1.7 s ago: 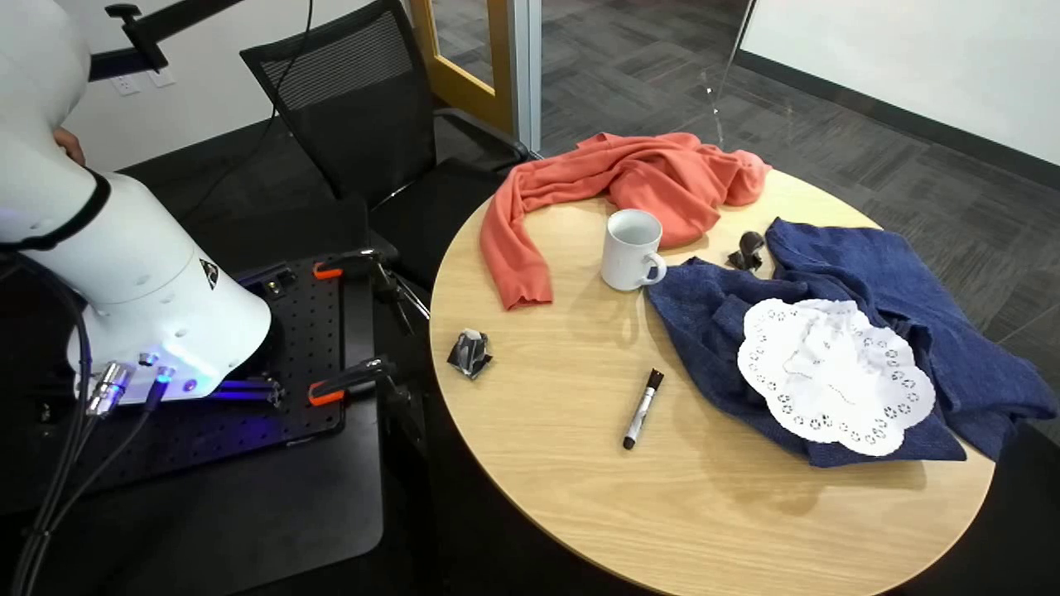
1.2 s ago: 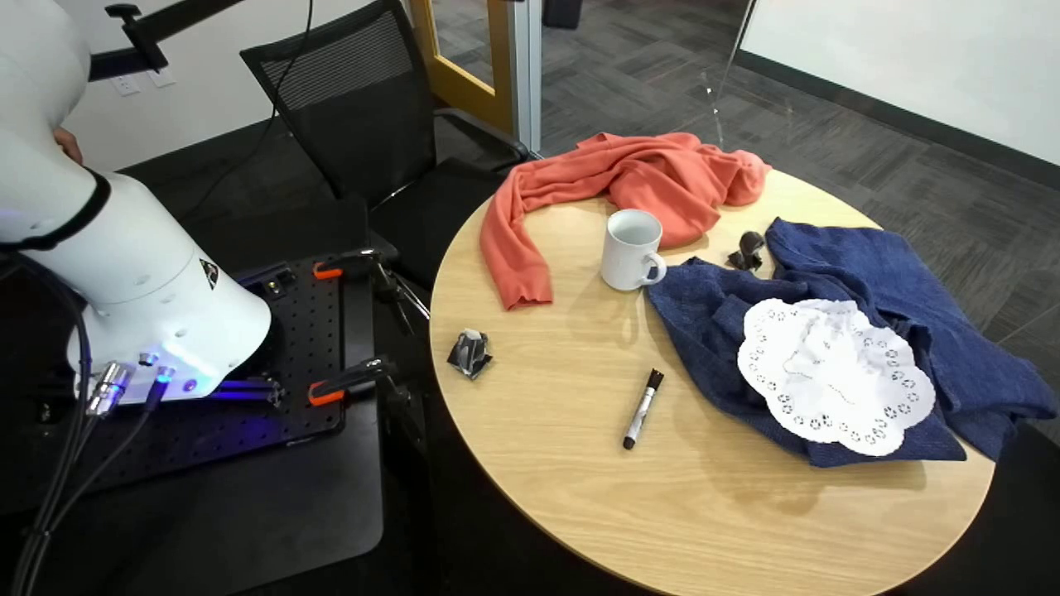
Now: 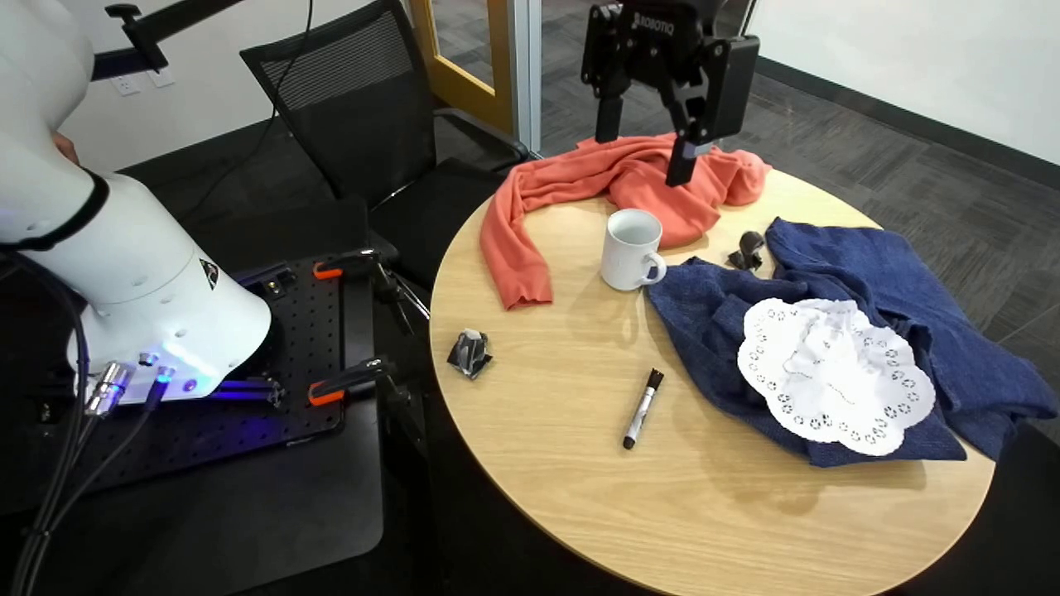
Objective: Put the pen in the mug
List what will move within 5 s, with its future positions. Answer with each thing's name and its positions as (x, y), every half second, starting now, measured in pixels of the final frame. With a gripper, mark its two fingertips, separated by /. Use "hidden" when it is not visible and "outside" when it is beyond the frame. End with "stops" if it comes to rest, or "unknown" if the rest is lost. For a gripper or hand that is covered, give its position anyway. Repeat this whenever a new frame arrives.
gripper: (679, 180)/(611, 142) (688, 195)/(622, 156) (724, 249)/(656, 210) (710, 303)/(646, 266) (692, 338)/(635, 301) (689, 368)/(635, 329) (686, 372)/(633, 333) (687, 396)/(635, 357) (687, 408)/(637, 370) (681, 410)/(637, 377) (665, 403)/(649, 391)

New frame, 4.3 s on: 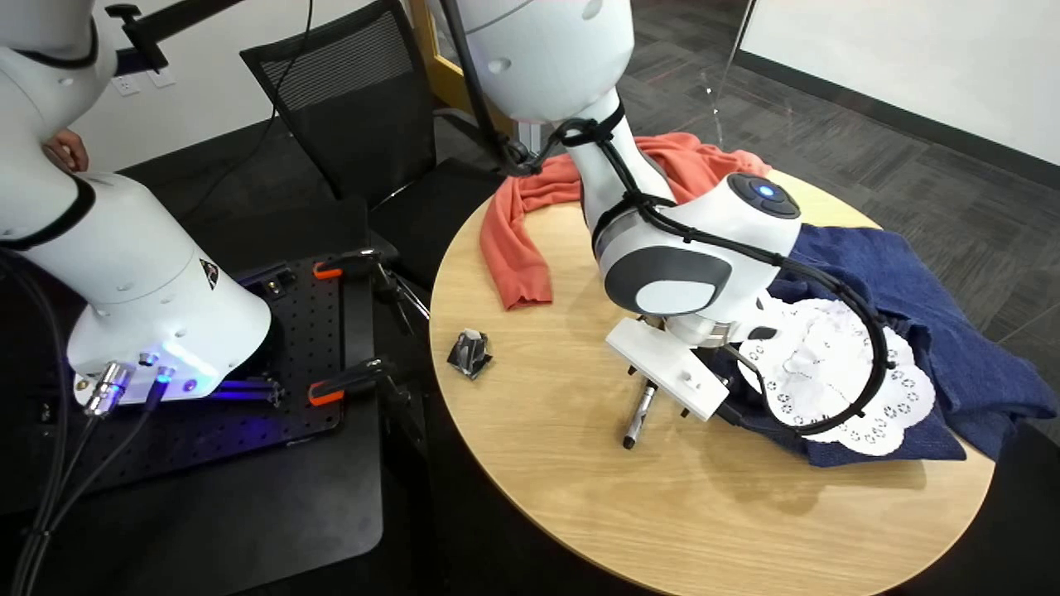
black and white marker pen: (643, 409) (655, 400) (667, 390) (686, 367) (711, 317) (713, 275) (697, 245) (679, 219) (660, 195) (643, 175) (638, 168)
gripper: (685, 410)/(636, 373) (669, 406)/(644, 387) (671, 397)/(661, 389) (704, 360)/(693, 353) (729, 307)/(716, 302) (731, 261)/(717, 258) (707, 230)/(694, 228) (688, 203)/(675, 201) (667, 179)/(654, 179) (650, 161)/(638, 161) (641, 150)/(630, 151)

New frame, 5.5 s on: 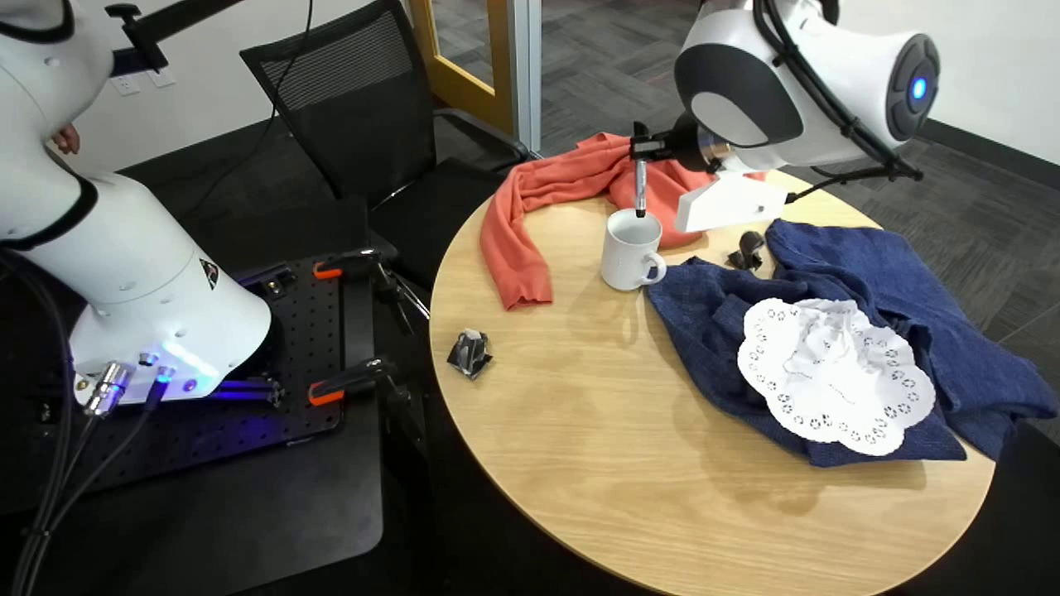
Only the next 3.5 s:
black and white marker pen: (639, 169) (638, 174) (637, 188) (634, 204) (631, 228) (628, 247) stops
gripper: (644, 156)/(633, 157) (642, 158)/(632, 159) (640, 174)/(631, 175) (637, 193)/(629, 194) (634, 204)/(625, 206) (648, 204)/(616, 210) (669, 179)/(624, 189) (670, 145)/(621, 161)

